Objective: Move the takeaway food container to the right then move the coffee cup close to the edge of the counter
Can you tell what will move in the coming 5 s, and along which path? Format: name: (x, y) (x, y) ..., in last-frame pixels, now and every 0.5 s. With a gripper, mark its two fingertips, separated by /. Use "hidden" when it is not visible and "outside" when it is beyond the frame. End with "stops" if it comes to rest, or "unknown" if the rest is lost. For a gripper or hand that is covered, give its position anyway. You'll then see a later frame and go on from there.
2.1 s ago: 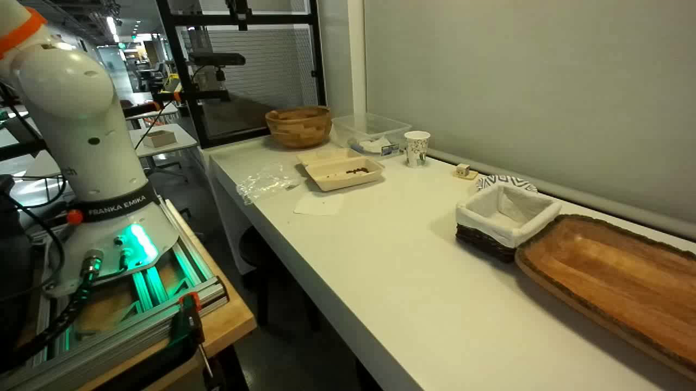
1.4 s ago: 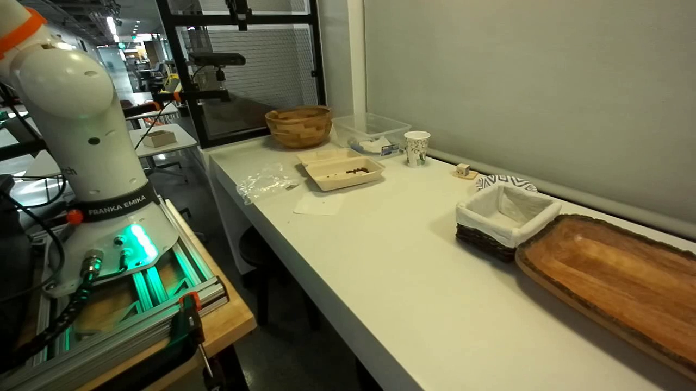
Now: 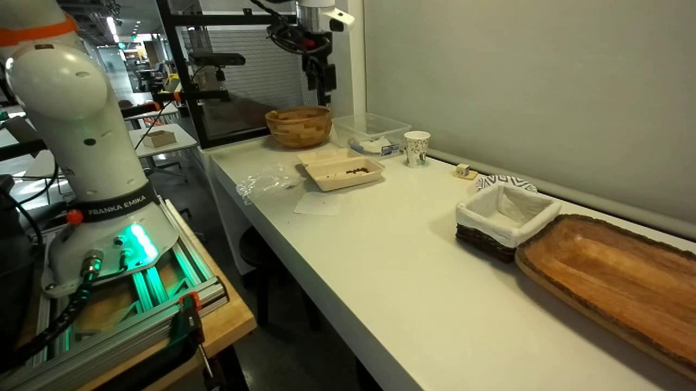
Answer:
clear plastic wrapper: (268, 182) (268, 182) (268, 182) (268, 182) (268, 182) (268, 182) (268, 182) (268, 182) (267, 182) (263, 186) (256, 192)
gripper: (327, 103)/(313, 91) (336, 110)/(321, 97) (359, 123)/(336, 112) (377, 140)/(353, 127) (378, 141)/(354, 127) (381, 167)/(363, 148) (385, 178)/(371, 157) (379, 178)/(372, 165) (370, 172)/(370, 171) (363, 175)/(363, 174) (368, 171)/(368, 170)

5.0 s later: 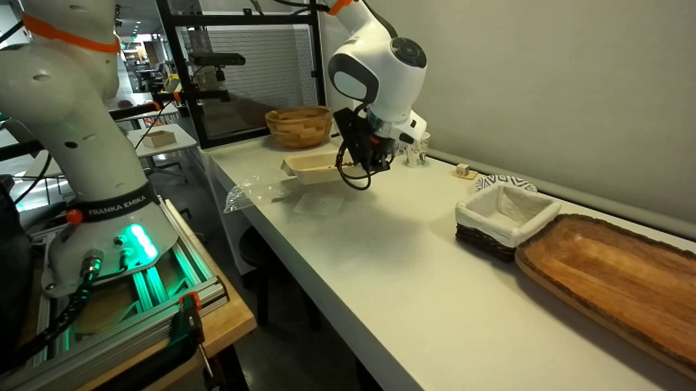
beige takeaway food container: (328, 166) (357, 165) (386, 164) (409, 168) (421, 184) (420, 189) stops
gripper: (368, 171)/(368, 170) (385, 165)/(384, 164) (414, 179)/(414, 177) (423, 198)/(423, 197) (415, 215)/(416, 213) (398, 213)/(406, 196) (357, 181)/(363, 155) (356, 172)/(360, 149) (376, 168)/(371, 150) (413, 140)/(399, 131) (427, 137)/(414, 127)

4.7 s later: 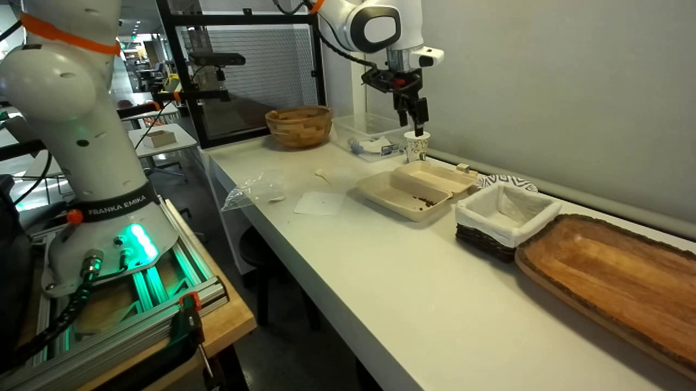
patterned paper coffee cup: (416, 148) (416, 148) (416, 148) (415, 148) (407, 146) (374, 142) (341, 137) (326, 139) (333, 148) (339, 158) (345, 163)
gripper: (419, 136)/(404, 127) (429, 141)/(417, 129) (428, 148)/(417, 135) (425, 149)/(421, 143) (421, 144)/(421, 143) (394, 128)/(393, 128) (344, 124)/(343, 124) (343, 135)/(342, 135) (355, 143)/(354, 143) (351, 152)/(350, 151) (360, 157)/(359, 156)

